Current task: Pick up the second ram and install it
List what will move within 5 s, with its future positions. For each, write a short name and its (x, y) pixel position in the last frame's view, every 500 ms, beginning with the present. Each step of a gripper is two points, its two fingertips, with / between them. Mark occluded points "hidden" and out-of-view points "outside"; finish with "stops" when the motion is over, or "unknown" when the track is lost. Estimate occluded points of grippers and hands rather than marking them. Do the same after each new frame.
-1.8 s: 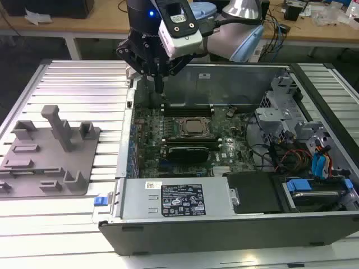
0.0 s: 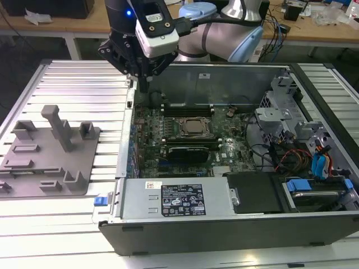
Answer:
gripper: (145, 98)/(145, 98) (138, 98)/(138, 98) (133, 98)/(133, 98) (128, 98)/(128, 98) (120, 98)/(120, 98) (113, 98)/(113, 98) (105, 98)/(105, 98) (97, 98)/(97, 98) (88, 98)/(88, 98) (77, 99)/(77, 99) (70, 100)/(70, 100)

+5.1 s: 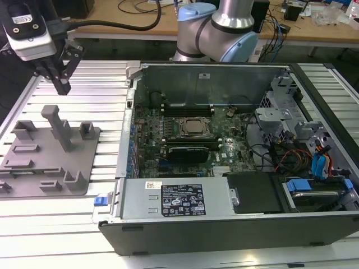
gripper: (68, 100)/(68, 100) (61, 101)/(61, 101) (52, 104)/(52, 104) (44, 107)/(44, 107) (38, 109)/(38, 109) (30, 109)/(30, 109) (25, 110)/(25, 110) (20, 112)/(20, 112) (19, 116)/(19, 116) (18, 122)/(18, 122) (13, 129)/(13, 129)

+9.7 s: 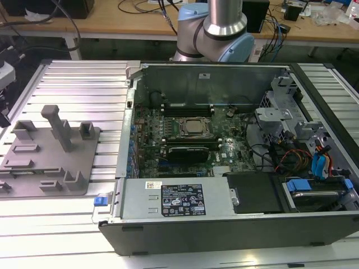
gripper: (9, 131)/(9, 131) (8, 132)/(8, 132) (8, 133)/(8, 133) (9, 136)/(9, 136) (9, 138)/(9, 138) (11, 139)/(11, 139) (13, 144)/(13, 144) (14, 148)/(14, 148) (15, 153)/(15, 153) (16, 156)/(16, 156) (17, 160)/(17, 160)

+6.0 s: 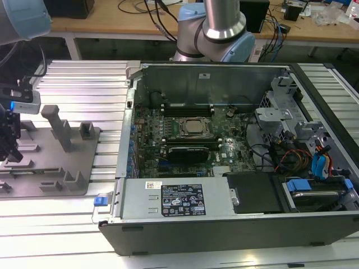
gripper: (19, 166)/(19, 166) (19, 169)/(19, 169) (21, 172)/(21, 172) (21, 172)/(20, 173) (22, 170)/(20, 177) (24, 173)/(21, 180) (23, 172)/(20, 179) (23, 173)/(21, 180) stops

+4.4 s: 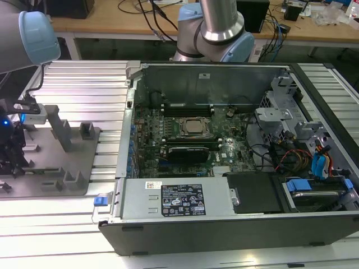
green RAM stick: (30, 172) (30, 172) (30, 171) (29, 171) (29, 170) (28, 169) (27, 168) (25, 163) (22, 159) (20, 155) (17, 151)
gripper: (24, 173)/(21, 180) (23, 175)/(22, 178) (23, 175)/(22, 178) (22, 176)/(22, 176) (22, 176)/(22, 176) (22, 176)/(22, 176) (19, 173)/(19, 173) (16, 168)/(16, 168) (12, 163)/(12, 163) (9, 160)/(9, 160) (7, 156)/(7, 156)

